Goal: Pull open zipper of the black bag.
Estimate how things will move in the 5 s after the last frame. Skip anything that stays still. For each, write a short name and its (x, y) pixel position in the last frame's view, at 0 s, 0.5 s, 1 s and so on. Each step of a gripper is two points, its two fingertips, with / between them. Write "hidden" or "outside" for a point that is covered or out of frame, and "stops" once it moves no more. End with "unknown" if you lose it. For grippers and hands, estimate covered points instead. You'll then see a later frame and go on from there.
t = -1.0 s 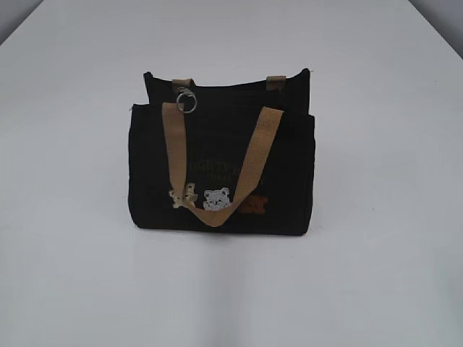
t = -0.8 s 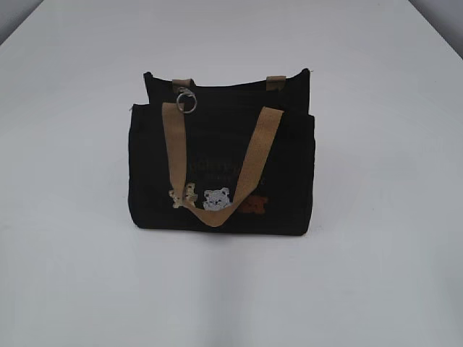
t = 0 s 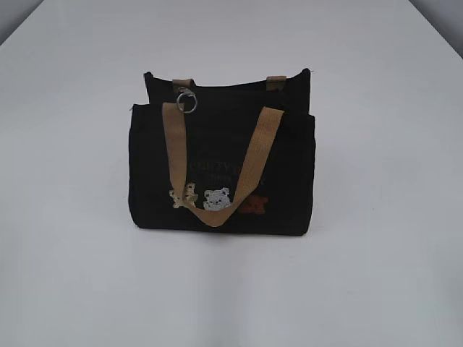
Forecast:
metal zipper pull with ring: (186, 100) (186, 100) (186, 100) (192, 103) (193, 102) (194, 102) (195, 102) (196, 103) (232, 103) (267, 102) (294, 102)
robot's left gripper: outside (35, 94)/(52, 112) (128, 132)/(140, 151) (170, 150)/(172, 154) (170, 150)/(172, 153) (171, 150)/(173, 153) (171, 150)/(173, 153) (171, 150)/(172, 153) (171, 150)/(173, 153) (171, 149)/(173, 152) (136, 144)/(151, 149)
robot's right gripper: outside outside outside (448, 155)/outside (212, 76)/(227, 80) (200, 92)/(216, 97) (197, 87)/(212, 94) (189, 88)/(204, 94) (200, 97)/(200, 97) (309, 74)/(309, 74) (335, 114)/(354, 118)

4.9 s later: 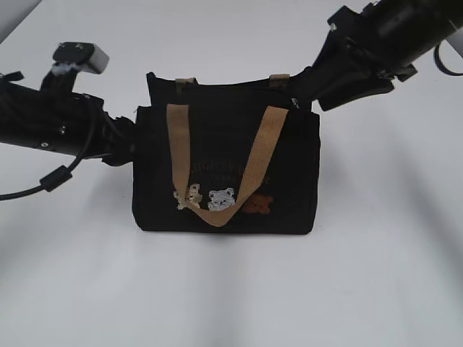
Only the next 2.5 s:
robot's left gripper: (150, 146)/(164, 155) (75, 141)/(91, 144) outside outside outside outside
robot's right gripper: (306, 99)/(323, 105) outside outside outside outside outside

